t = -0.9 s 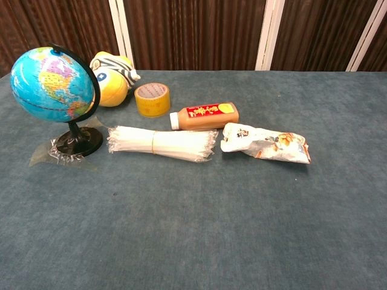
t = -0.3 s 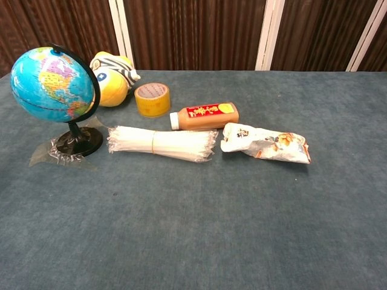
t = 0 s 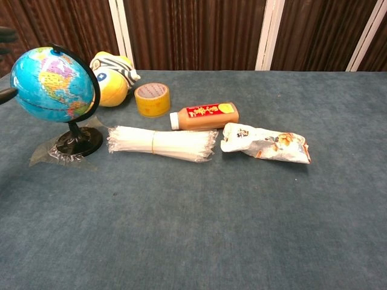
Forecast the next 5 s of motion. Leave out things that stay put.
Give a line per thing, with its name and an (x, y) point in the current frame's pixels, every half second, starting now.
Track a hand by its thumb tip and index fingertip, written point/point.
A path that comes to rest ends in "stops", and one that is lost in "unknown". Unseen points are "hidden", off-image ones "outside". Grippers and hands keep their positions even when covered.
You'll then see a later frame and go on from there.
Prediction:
black robot hand: (17, 91)/(15, 31) (42, 85)/(40, 33) (39, 82)/(34, 36) (31, 80)/(24, 32) (23, 78)/(14, 31) (18, 73)/(13, 36) (7, 81)/(9, 45) (0, 76)/(6, 39) (16, 79)/(15, 26) (31, 92)/(26, 35) (33, 91)/(26, 40)

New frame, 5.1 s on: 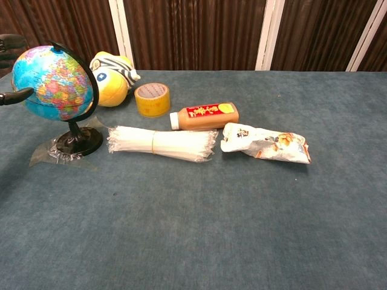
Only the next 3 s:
blue desk globe on black stand: (59, 95) (62, 92) (67, 92) (64, 94) (62, 95) (58, 96) (58, 96)
black robot hand: (33, 91)/(26, 41) (24, 85)/(13, 35) (21, 82)/(9, 39) (20, 79)/(17, 40) (20, 84)/(19, 40) outside outside

